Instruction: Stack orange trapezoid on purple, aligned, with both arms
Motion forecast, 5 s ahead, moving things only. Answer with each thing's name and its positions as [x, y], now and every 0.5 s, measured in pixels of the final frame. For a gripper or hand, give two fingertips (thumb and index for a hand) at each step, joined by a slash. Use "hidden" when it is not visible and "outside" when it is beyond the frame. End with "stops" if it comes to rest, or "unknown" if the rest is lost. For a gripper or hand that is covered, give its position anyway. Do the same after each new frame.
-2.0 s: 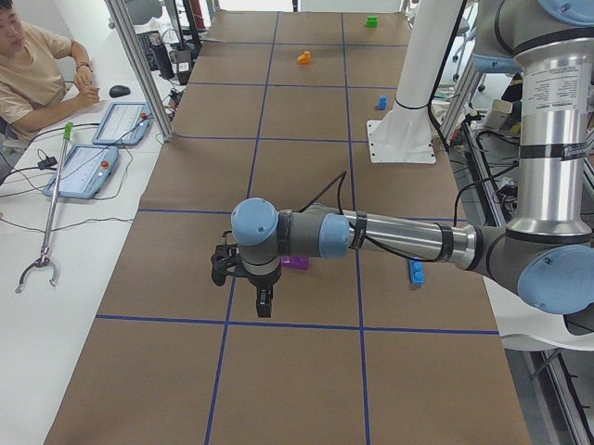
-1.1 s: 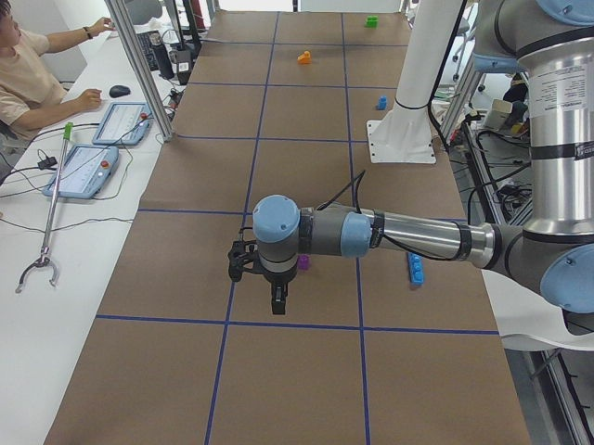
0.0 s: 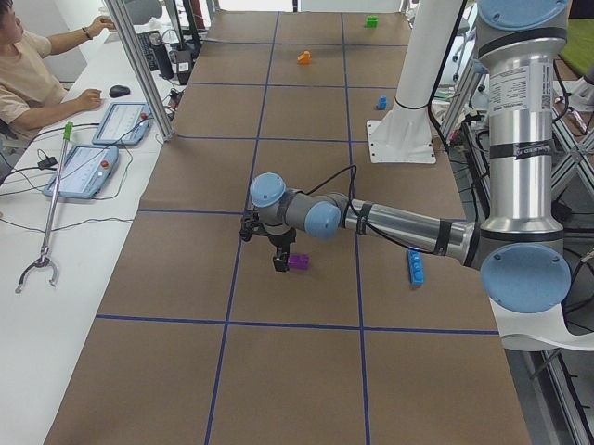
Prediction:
purple trapezoid block: [295, 262] [295, 262] [295, 262] [295, 262] [295, 262] [294, 255] [292, 248] [284, 218] [280, 169] [284, 135] [286, 135]
clear drink cup: [110, 21] [81, 27] [70, 35] [61, 44] [53, 52] [53, 52] [52, 51] [51, 50] [72, 37] [106, 19] hidden
human hand on the right: [109, 25]/[115, 22] [78, 35]/[85, 26] [69, 41]/[77, 34] [62, 47]/[72, 41] [57, 53]/[68, 48] [57, 52]/[68, 48] [57, 52]/[68, 47] [56, 52]/[66, 47] [76, 41]/[84, 36] [105, 31]/[111, 26] [103, 49]/[110, 47]
robot's left gripper: [286, 268]/[292, 243] [289, 263]/[296, 240] [295, 265]/[302, 243] [294, 265]/[302, 244] [294, 267]/[302, 245] [297, 273]/[303, 251] [302, 266]/[304, 256] [287, 208]/[289, 200] [290, 153]/[292, 147] [289, 139]/[291, 133] [293, 138]/[294, 133]

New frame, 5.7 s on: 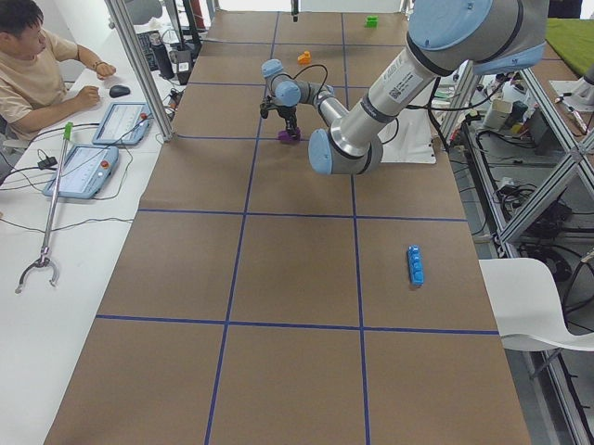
robot's left gripper: [296, 139]/[297, 134] [297, 140]/[297, 135] [297, 139]/[297, 134] [297, 139]/[298, 134] [298, 139]/[298, 134] [297, 140]/[298, 132] [291, 136]/[293, 122] [280, 123]/[281, 108] [272, 119]/[273, 104] stops
robot's right gripper: [296, 22]/[294, 16] [296, 22]/[294, 16] [296, 22]/[294, 16] [296, 22]/[294, 16] [296, 23]/[294, 17] [296, 23]/[294, 17] [296, 24]/[294, 18] [295, 36]/[295, 29] [299, 53]/[300, 45] [305, 58]/[304, 49] [305, 59]/[304, 51]

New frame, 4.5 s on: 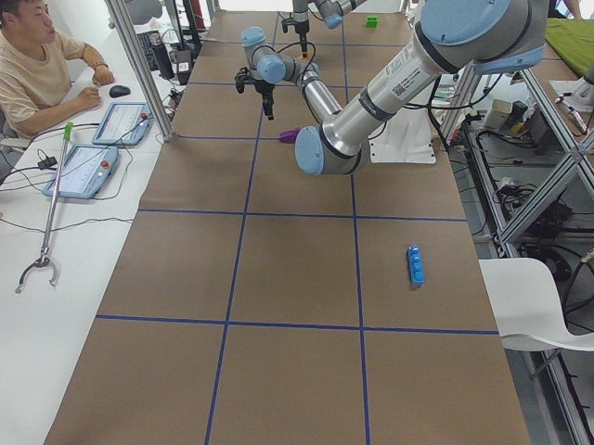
orange trapezoid block: [304, 58] [304, 58] [304, 58] hidden hidden hidden [295, 108] hidden hidden hidden hidden
robot's left gripper: [272, 119]/[272, 104] [272, 119]/[272, 104] [272, 118]/[273, 102] [272, 118]/[273, 103] [269, 117]/[269, 102] [265, 140]/[268, 123] [256, 171]/[262, 153] [253, 181]/[260, 164] stops
robot's right gripper: [305, 57]/[304, 49] [305, 59]/[304, 51] [305, 62]/[305, 54] [306, 64]/[305, 61] [299, 65]/[298, 62] [287, 80]/[287, 77] [293, 106]/[293, 103] [296, 121]/[297, 117] [295, 126]/[295, 122] stops

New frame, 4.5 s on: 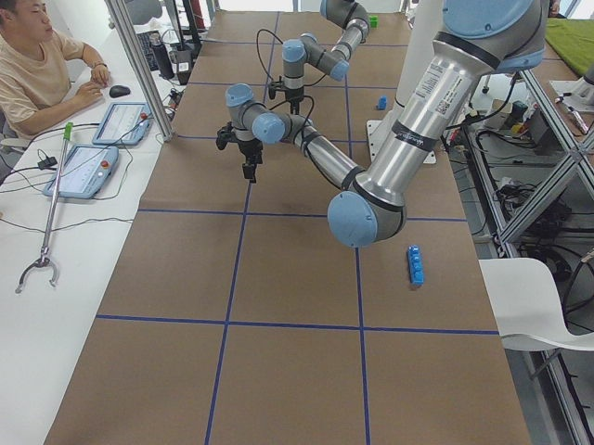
robot's left gripper: [254, 182]/[260, 164] [254, 182]/[260, 164] [254, 182]/[260, 164] [254, 182]/[260, 164] [254, 181]/[260, 164] [254, 181]/[260, 164] [254, 180]/[260, 163] [254, 184]/[260, 165] [243, 217]/[254, 196] [244, 270]/[257, 243] [252, 300]/[263, 270]
robot's right gripper: [295, 129]/[295, 124] [296, 130]/[296, 125] [297, 132]/[296, 127] [298, 133]/[297, 129] [298, 134]/[297, 129] [298, 134]/[297, 130] [297, 134]/[295, 122] [285, 102]/[285, 93] [281, 50]/[280, 42] [292, 15]/[293, 7] [299, 11]/[299, 3]

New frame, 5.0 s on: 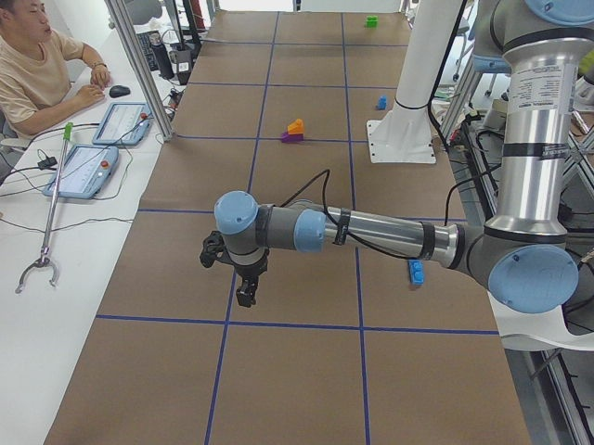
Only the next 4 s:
robot's left gripper: [252, 301]/[263, 271] [256, 313]/[265, 281] [259, 320]/[267, 287] [260, 320]/[268, 286] [258, 317]/[266, 284] stops

